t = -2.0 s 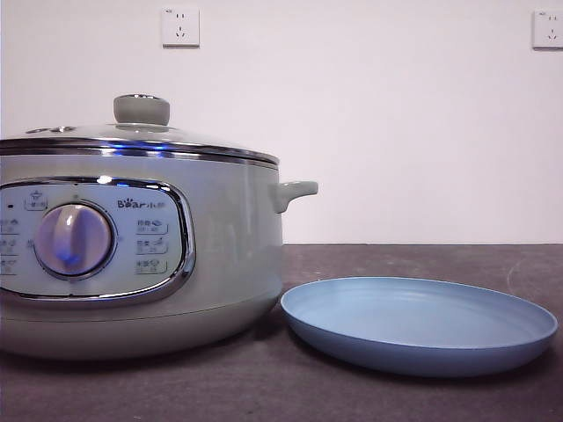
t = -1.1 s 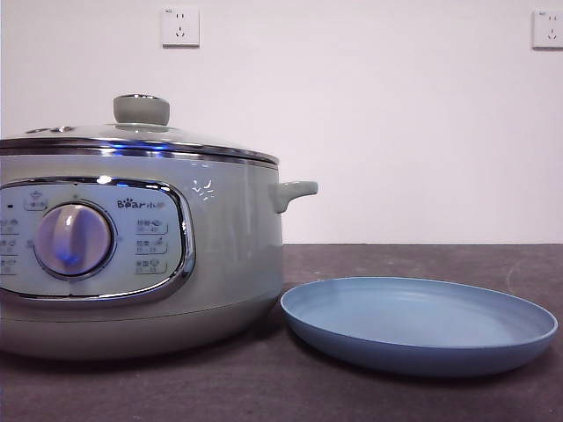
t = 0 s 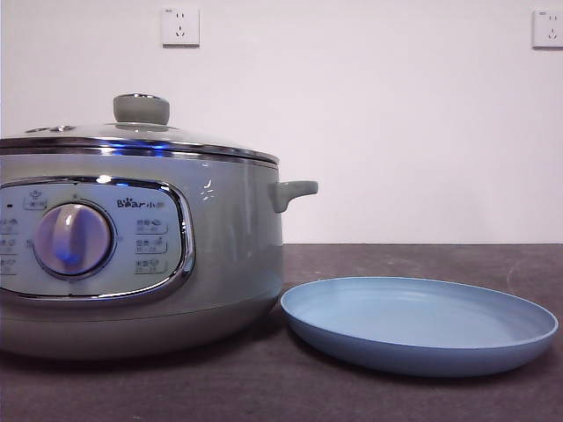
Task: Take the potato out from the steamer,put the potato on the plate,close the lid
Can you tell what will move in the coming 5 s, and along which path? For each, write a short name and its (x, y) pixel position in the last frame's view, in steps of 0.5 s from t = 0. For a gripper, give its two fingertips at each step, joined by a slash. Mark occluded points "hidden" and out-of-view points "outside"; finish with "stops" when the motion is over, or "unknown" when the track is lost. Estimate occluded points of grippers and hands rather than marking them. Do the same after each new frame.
glass lid with grey knob: (138, 138) (138, 138) (138, 138) (138, 138) (138, 138) (138, 138) (136, 139) (137, 104) (157, 5) hidden hidden
left gripper: outside outside outside (106, 35)/(148, 20) (126, 87)/(176, 71) (118, 125)/(173, 120) (124, 123)/(167, 121) (128, 77)/(174, 81) outside outside outside

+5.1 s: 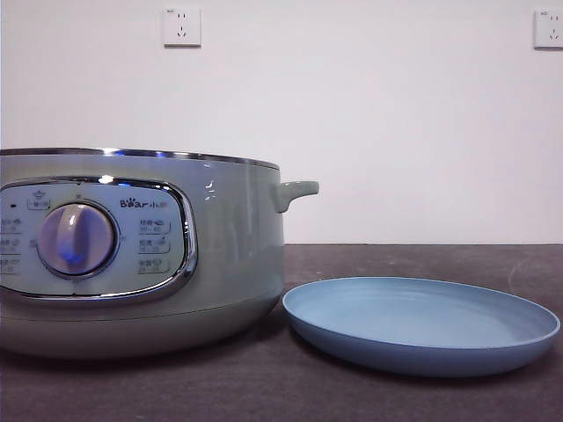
orange-brown potato: hidden hidden hidden hidden hidden hidden hidden (444, 89) (431, 259) (427, 300) (432, 302)
right gripper: outside (137, 27)/(196, 55) (123, 158)/(195, 168) (135, 214)/(193, 217) outside outside outside (414, 71)/(453, 65) (399, 240)/(441, 233) (387, 263)/(438, 260) (377, 231)/(443, 238)

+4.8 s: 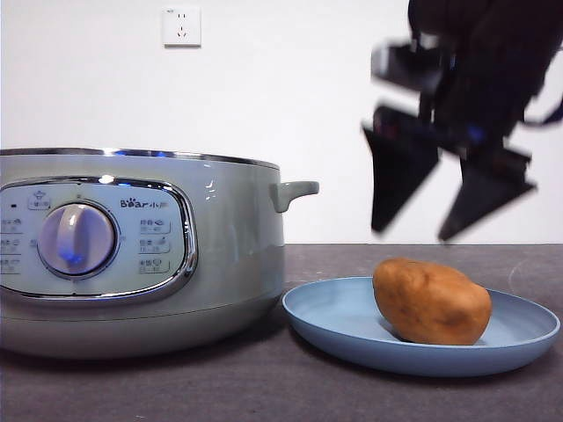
glass lid with grey knob: hidden (146, 2) (154, 22) (146, 83) (142, 128) (140, 138) stops
left gripper: outside outside outside (142, 73)/(184, 74) (134, 110)/(176, 109) (129, 123)/(172, 122) (128, 122)/(173, 120) (132, 100)/(188, 93) (135, 49)/(186, 31) outside outside

